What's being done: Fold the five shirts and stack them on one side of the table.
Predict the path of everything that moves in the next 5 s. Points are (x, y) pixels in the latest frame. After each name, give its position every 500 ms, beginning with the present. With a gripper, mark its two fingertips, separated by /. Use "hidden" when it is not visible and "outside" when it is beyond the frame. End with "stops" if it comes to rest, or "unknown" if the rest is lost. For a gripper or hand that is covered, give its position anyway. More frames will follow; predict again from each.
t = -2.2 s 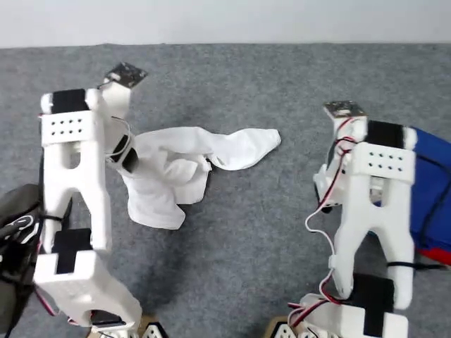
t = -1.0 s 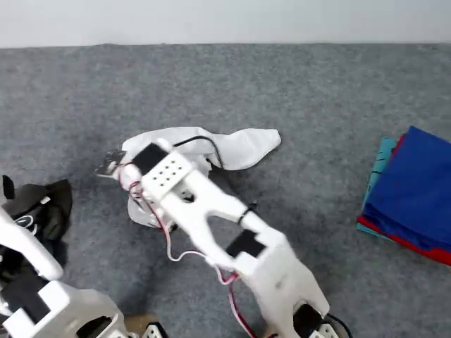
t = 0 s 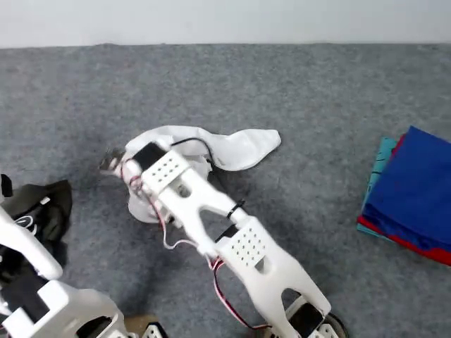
white printed T-shirt: (186, 164) (212, 139) (228, 120) (231, 109) (236, 108) (255, 122) (256, 123) (257, 122) (259, 121) (259, 111) (250, 88)
left gripper: (1, 204)/(8, 196) (53, 187)/(64, 183) (85, 169)/(98, 168) (87, 151)/(98, 150) (159, 161)/(173, 165) (192, 162)/(206, 169) (211, 172)/(223, 173) (216, 181)/(225, 178) (217, 179)/(224, 179) (187, 131)/(193, 129) (121, 49)/(128, 49)
right gripper: (161, 203)/(166, 206) (201, 103)/(200, 107) (223, 40)/(219, 44) (218, 30)/(215, 34) (237, 21)/(233, 25) (291, 42)/(289, 46) (297, 44)/(295, 49) (300, 44)/(298, 48) (306, 43)/(304, 48) (317, 33)/(315, 38) (328, 15)/(325, 20)

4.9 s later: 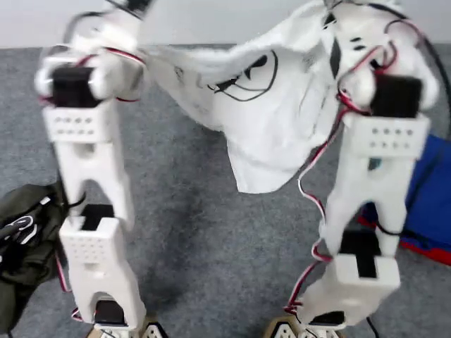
white printed T-shirt: (255, 92) (229, 72) (231, 128) (216, 159) (211, 150) (214, 139) (212, 165) (212, 173) (212, 178) stops
left gripper: (134, 60)/(140, 60) (70, 7)/(81, 6) (11, 15)/(23, 17) (77, 60)/(85, 59) (97, 69)/(104, 68) (107, 63)/(114, 63) (113, 113)/(120, 111) (111, 139)/(118, 136) (109, 153)/(116, 150) (106, 149)/(116, 146) (102, 144)/(116, 142)
right gripper: (328, 15)/(325, 20) outside (425, 49)/(410, 54) (349, 70)/(342, 73) (300, 60)/(298, 64) (294, 60)/(291, 64) (287, 127)/(284, 131) (286, 174)/(284, 181) (284, 198)/(283, 206) (282, 184)/(282, 194) (280, 171)/(282, 182)

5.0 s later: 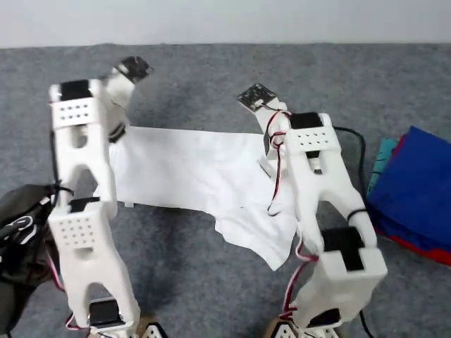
white printed T-shirt: (212, 181) (213, 180) (214, 179) (214, 179) (214, 179) (214, 178) (213, 176) (212, 174) (209, 169) stops
left gripper: (102, 144)/(116, 142) (102, 139)/(115, 135) (101, 133)/(114, 129) (139, 153)/(153, 152) (204, 190)/(218, 195) (246, 216)/(259, 223) (254, 225)/(263, 229) (261, 234)/(267, 236) (258, 210)/(264, 212) (253, 184)/(259, 186) (245, 166)/(258, 169)
right gripper: (280, 171)/(282, 182) (281, 164)/(283, 176) (283, 156)/(285, 169) (326, 164)/(326, 178) (398, 183)/(394, 196) (440, 195)/(435, 208) (440, 198)/(434, 211) (440, 201)/(434, 214) stops

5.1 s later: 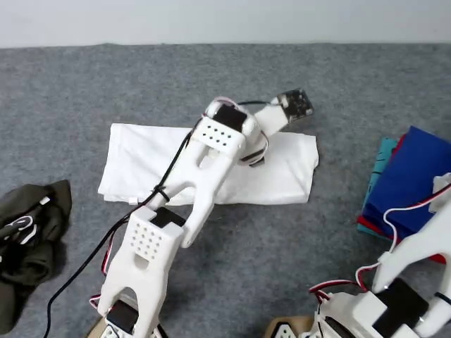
left gripper: (243, 163)/(258, 166) (242, 162)/(258, 166) (237, 188)/(251, 191) (212, 179)/(224, 182) (226, 186)/(236, 189) (216, 190)/(225, 193) (218, 183)/(228, 186) (187, 163)/(203, 162) (126, 160)/(148, 160) (113, 169)/(137, 169) (139, 162)/(156, 162)

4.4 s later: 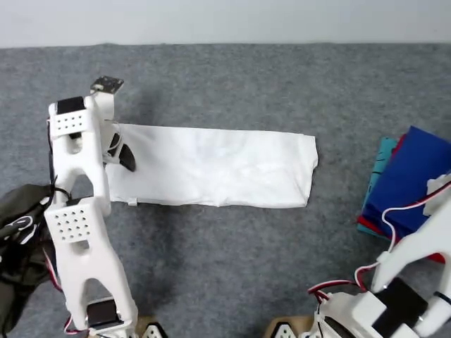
white printed T-shirt: (208, 167) (215, 167) (221, 167) (231, 168) (248, 170) (250, 173) (250, 176) (249, 180) stops
left gripper: (108, 170)/(133, 170) (134, 163)/(153, 164) (160, 156)/(172, 157) (194, 152)/(201, 154) (252, 163)/(258, 166) (266, 182)/(273, 184) (255, 202)/(263, 204) (245, 222)/(254, 224) (235, 218)/(243, 221) (225, 214)/(233, 217) (196, 182)/(205, 182)
right gripper: (435, 205)/(431, 218) (435, 205)/(431, 218) (435, 205)/(431, 218) (435, 205)/(430, 219) (432, 207)/(428, 220) (432, 207)/(428, 220) (432, 207)/(428, 220) (432, 207)/(428, 220) (431, 207)/(427, 220) (431, 207)/(427, 220) (378, 183)/(376, 198)

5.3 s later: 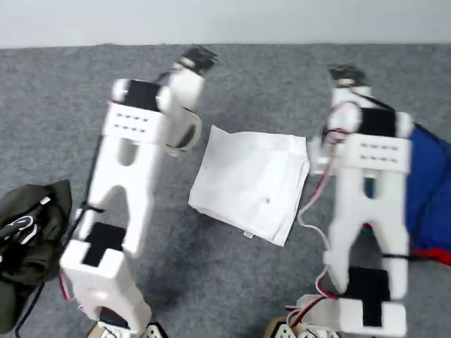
white printed T-shirt: (249, 182) (249, 182) (249, 182) (249, 181) (250, 178) (252, 173) (254, 168) (254, 169) (254, 169) (254, 169) (261, 155)
left gripper: (171, 152)/(182, 149) (119, 145)/(128, 140) (121, 150)/(130, 147) (121, 152)/(130, 149) (121, 152)/(130, 149) (122, 153)/(130, 150) (122, 153)/(130, 150) (111, 149)/(120, 146) (106, 152)/(113, 146) (106, 156)/(113, 149) (104, 156)/(111, 149)
right gripper: (325, 159)/(326, 176) (285, 158)/(288, 174) (288, 158)/(291, 174) (291, 161)/(295, 173) (293, 155)/(298, 163) (297, 148)/(301, 155) (300, 141)/(303, 146) (295, 139)/(297, 154) (276, 159)/(278, 177) (279, 161)/(279, 177) (298, 146)/(300, 152)

